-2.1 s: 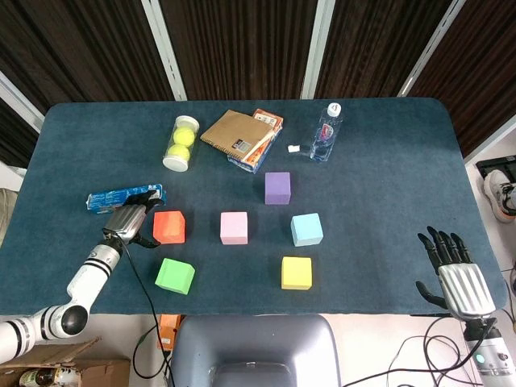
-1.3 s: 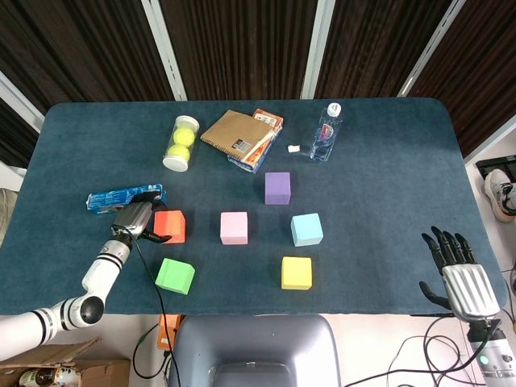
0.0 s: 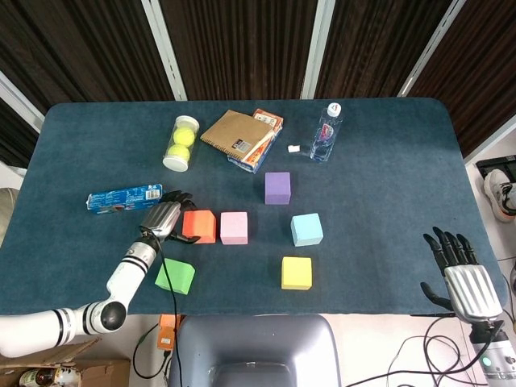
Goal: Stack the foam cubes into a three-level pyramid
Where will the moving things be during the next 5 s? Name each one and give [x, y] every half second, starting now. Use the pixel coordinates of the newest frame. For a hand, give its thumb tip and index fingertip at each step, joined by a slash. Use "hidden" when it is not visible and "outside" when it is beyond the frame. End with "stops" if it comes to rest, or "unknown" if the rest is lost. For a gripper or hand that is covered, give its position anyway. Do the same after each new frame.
orange foam cube: [199, 227] [203, 227] [206, 228] [208, 228] [208, 227] [207, 226] [208, 227] [209, 228] stops
left robot hand: [200, 237]/[196, 206] [205, 238]/[202, 209] [207, 239]/[206, 210] [210, 239]/[209, 210] [210, 238]/[209, 209] [210, 236]/[209, 208] [211, 236]/[209, 209] [213, 236]/[209, 209] [214, 238]/[209, 211] stops

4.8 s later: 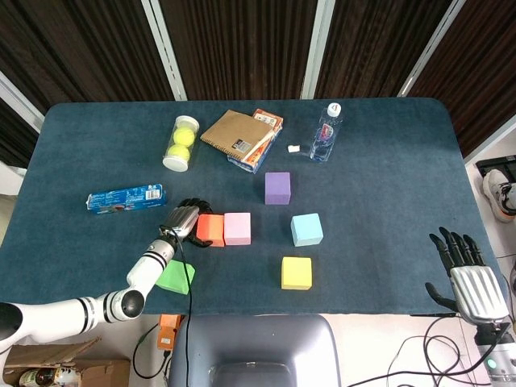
left robot hand: [212, 242]/[213, 213] [211, 242]/[214, 211] [198, 244]/[203, 206] [139, 251]/[143, 202] [71, 272]/[68, 222] [53, 274]/[48, 224] [54, 275]/[49, 225] [54, 277]/[50, 227] stops
right robot hand: [427, 283]/[431, 235] [427, 284]/[431, 235] [424, 283]/[427, 234] [400, 274]/[400, 226] [342, 238]/[337, 192] [263, 237]/[255, 194] [245, 240]/[237, 199] [241, 240]/[235, 210] stops

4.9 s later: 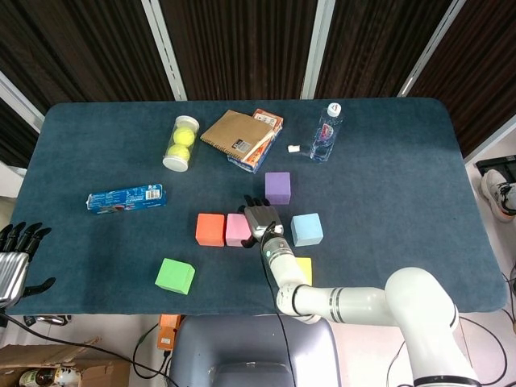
left robot hand: [55, 278]/[51, 229] [54, 279]/[50, 230] [53, 279]/[49, 230] [53, 280]/[49, 231] [54, 280]/[50, 231] [53, 280]/[49, 231] [52, 281]/[48, 231] [44, 282]/[40, 232] [51, 282]/[47, 233] stops
right robot hand: [242, 241]/[238, 211] [239, 241]/[235, 211] [238, 241]/[234, 212] [237, 241]/[233, 212] [235, 241]/[232, 212] [234, 243]/[230, 213] [235, 244]/[231, 204] [270, 235]/[264, 189] [310, 243]/[303, 201] [310, 243]/[305, 210] [305, 241]/[302, 212]

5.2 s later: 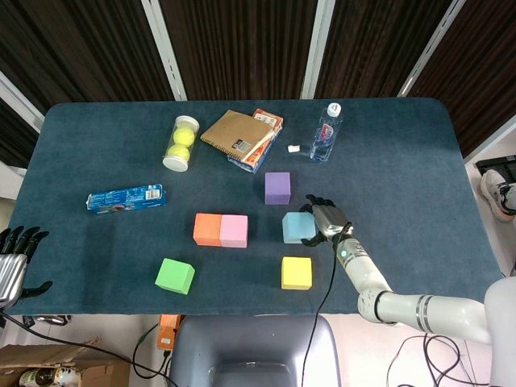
light blue foam cube: [299, 227] [278, 228] [273, 230] [269, 230] [265, 231] [262, 231] stops
right robot hand: [302, 239]/[299, 210] [280, 239]/[280, 210] [275, 242]/[275, 213] [270, 241]/[271, 212] [266, 243]/[267, 214] [263, 242]/[264, 213] [262, 243]/[263, 214] [259, 244]/[260, 213] [258, 244]/[260, 207] [267, 240]/[267, 200] [295, 247]/[288, 205]

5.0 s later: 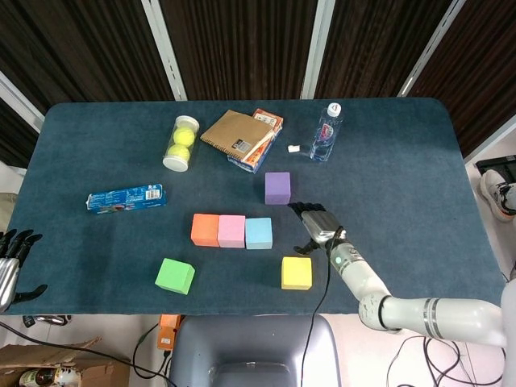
right robot hand: [294, 248]/[288, 205] [303, 242]/[296, 200] [284, 245]/[276, 204] [268, 245]/[262, 208] [264, 244]/[259, 212] [263, 242]/[259, 213] [264, 243]/[260, 206] [276, 248]/[269, 207] [301, 268]/[292, 223] [311, 288]/[301, 244] [305, 285]/[300, 251]

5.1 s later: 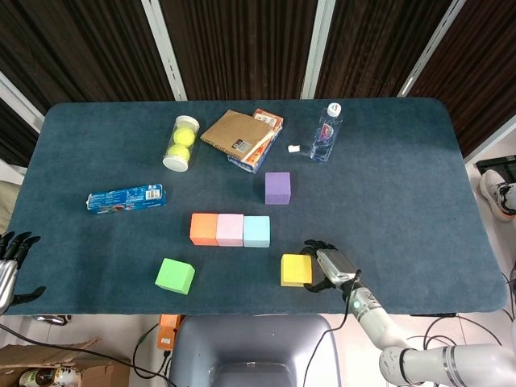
yellow foam cube: [296, 270] [293, 249] [268, 222] [235, 217] [221, 218] [218, 221] stops
left robot hand: [45, 287]/[40, 237] [43, 286]/[38, 236] [43, 285]/[38, 236] [42, 286]/[35, 237] [39, 286]/[31, 238] [38, 288]/[30, 238] [38, 288]/[30, 239] [37, 288]/[30, 239] [37, 289]/[29, 239] [38, 291]/[30, 241] [39, 295]/[31, 244]
right robot hand: [304, 285]/[300, 253] [301, 265]/[297, 232] [276, 238]/[274, 205] [241, 231]/[240, 199] [228, 231]/[227, 200] [225, 234]/[224, 203] [225, 234]/[224, 202] [225, 234]/[224, 202] [226, 236]/[226, 199] [232, 238]/[231, 194] [239, 240]/[235, 194]

